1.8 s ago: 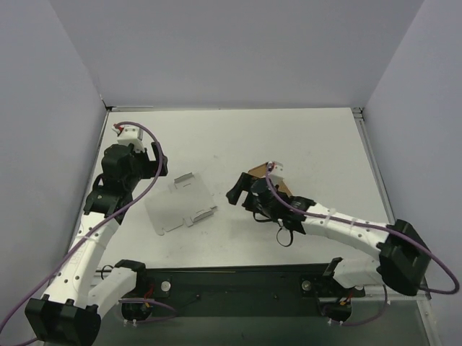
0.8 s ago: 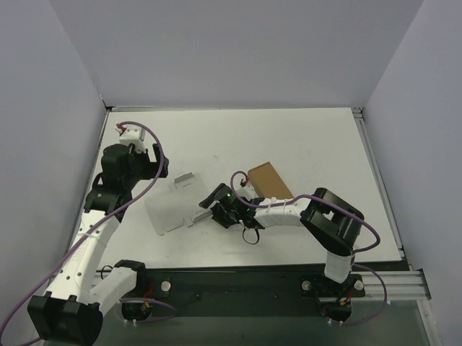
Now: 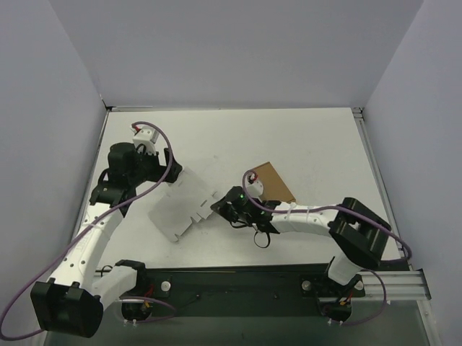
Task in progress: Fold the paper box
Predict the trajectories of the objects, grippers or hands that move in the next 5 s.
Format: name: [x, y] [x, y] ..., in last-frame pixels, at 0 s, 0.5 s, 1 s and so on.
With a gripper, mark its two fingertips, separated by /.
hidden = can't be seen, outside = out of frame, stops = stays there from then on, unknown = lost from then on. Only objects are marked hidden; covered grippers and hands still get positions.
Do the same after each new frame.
white unfolded paper box: [183, 204] [205, 195] [208, 197] [212, 201] [225, 202] [232, 210] [235, 222] [240, 229] [242, 235] [244, 231] [244, 220]
robot's left gripper: [159, 163]/[181, 167] [169, 166]/[189, 172] [177, 168]/[194, 174] [188, 173]/[192, 175] [203, 177]/[203, 177] [201, 180]/[201, 180] [217, 194]/[217, 194] [223, 201]/[223, 201] [225, 206]/[225, 206] [220, 190]/[222, 201] [210, 179]/[219, 195]
robot's right gripper: [212, 206]/[215, 208] [233, 198]/[235, 200] [240, 198]/[242, 198] [241, 201]/[244, 201] [261, 197]/[263, 197] [271, 192]/[287, 199] [251, 194]/[269, 187] [248, 210]/[260, 198] [248, 215]/[249, 213] [250, 215]/[251, 213] [259, 199]/[260, 198]

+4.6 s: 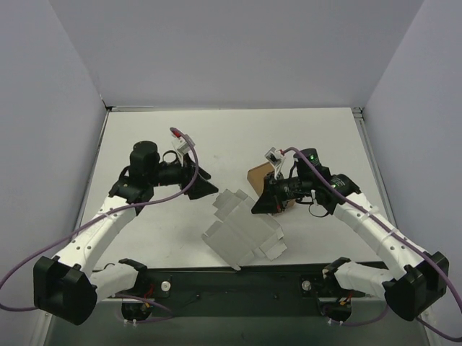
white unfolded paper box: [244, 229] [244, 217] [243, 213] [242, 213] [241, 213] [244, 217] [255, 227] [261, 234] [264, 237] [263, 241] [263, 246]
robot's left gripper: [211, 177]/[218, 189] [215, 184]/[223, 200] [218, 188]/[225, 201] [221, 193]/[225, 200] [224, 197]/[225, 198] [226, 203]/[226, 203] [234, 216]/[234, 216] [241, 224]/[241, 224] [249, 226]/[250, 226] [242, 209]/[256, 217] [233, 193]/[246, 209]
robot's right gripper: [252, 210]/[253, 209] [259, 199]/[260, 198] [257, 197]/[258, 196] [256, 197]/[258, 196] [256, 197]/[258, 196] [255, 200]/[257, 199] [256, 200]/[259, 198] [259, 206]/[261, 204] [265, 207]/[268, 206] [263, 209]/[266, 208] [255, 219]/[257, 218]

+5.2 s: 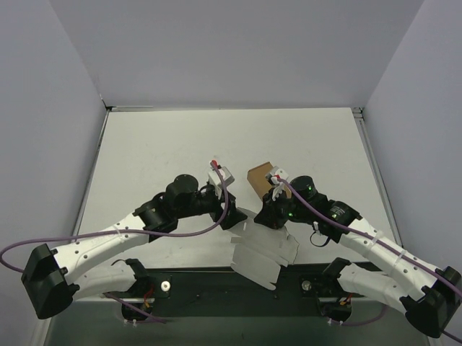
white unfolded paper box: [263, 248] [263, 248] [263, 248] [263, 248] [258, 242] [242, 226] [239, 228] [245, 228] [253, 224] [256, 216] [256, 215]
robot's left gripper: [235, 198]/[247, 215] [238, 204]/[247, 218] [242, 209]/[247, 217] [248, 213]/[249, 215] [243, 205]/[243, 205] [215, 200]/[215, 200] [213, 199]/[213, 199] [217, 203]/[218, 203] [220, 205]/[220, 205] [223, 204]/[223, 204] [215, 190]/[233, 207]
robot's right gripper: [254, 220]/[256, 218] [254, 220]/[256, 218] [255, 219]/[257, 217] [257, 219]/[259, 217] [256, 215]/[265, 210] [251, 197]/[266, 204] [233, 192]/[244, 205] [237, 186]/[243, 197] [237, 189]/[240, 195] [239, 189]/[240, 191] [235, 190]/[236, 192]

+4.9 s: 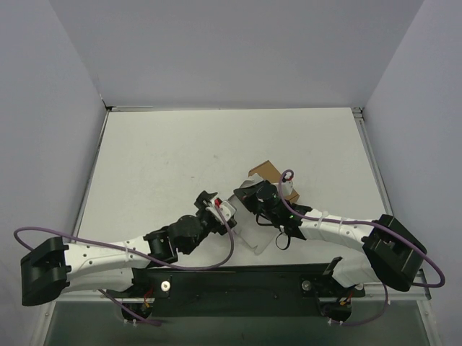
white unfolded paper box: [256, 215] [256, 215] [253, 213] [249, 213] [249, 212] [246, 214] [245, 217] [245, 221] stops
robot's left gripper: [217, 192]/[233, 209] [213, 199]/[232, 212] [216, 219]/[223, 222] [220, 217]/[220, 217] [217, 217]/[217, 217] [216, 219]/[216, 219] stops
robot's right gripper: [235, 190]/[237, 192] [235, 190]/[236, 192] [235, 189]/[236, 191] [235, 184]/[241, 194] [238, 191]/[240, 193] [237, 196]/[238, 197] [236, 195]/[245, 202] [226, 210]/[239, 214] [218, 205]/[231, 209] [222, 207]/[231, 210] [227, 207]/[231, 207]

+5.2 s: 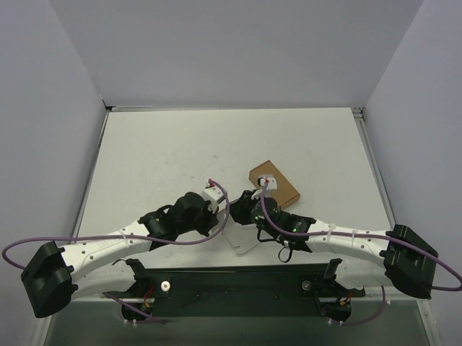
robot's left gripper: [217, 221]/[217, 221] [218, 220]/[218, 220] [219, 219]/[219, 219] [217, 221]/[217, 221] [218, 221]/[218, 221] [219, 222]/[219, 222] [209, 205]/[218, 217] [197, 198]/[214, 209] [204, 204]/[215, 210] [205, 208]/[214, 211] [218, 214]/[226, 219]
robot's right gripper: [228, 206]/[232, 206] [231, 205]/[243, 201] [255, 201]/[274, 203] [252, 202]/[274, 194] [247, 215]/[261, 195] [247, 214]/[254, 201] [245, 210]/[246, 207] [255, 211]/[257, 209] stops

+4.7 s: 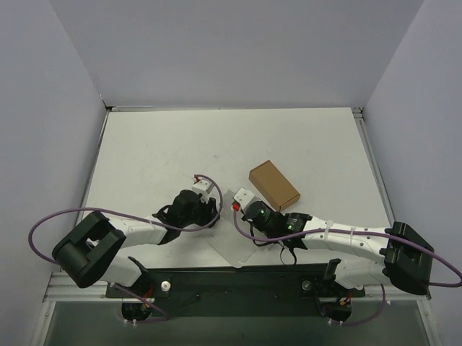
white unfolded paper box: [240, 228] [242, 229] [245, 232] [243, 235] [242, 238] [243, 241] [243, 243] [241, 239] [243, 238] [242, 236] [239, 234]
robot's left gripper: [210, 212]/[220, 215] [220, 215]/[229, 219] [223, 213]/[232, 217] [195, 187]/[208, 190] [206, 201]/[217, 205] [220, 207]/[230, 213] [205, 206]/[218, 210] [199, 217]/[212, 219] [210, 222]/[223, 223] [196, 224]/[210, 224] [202, 231]/[212, 233]
robot's right gripper: [256, 213]/[258, 210] [258, 213]/[260, 211] [259, 214]/[261, 212] [251, 217]/[252, 214] [250, 217]/[251, 215] [250, 218]/[251, 215] [248, 220]/[250, 217] [251, 218]/[252, 215] [252, 218]/[254, 215] [252, 215]/[254, 212] [244, 218]/[245, 215]

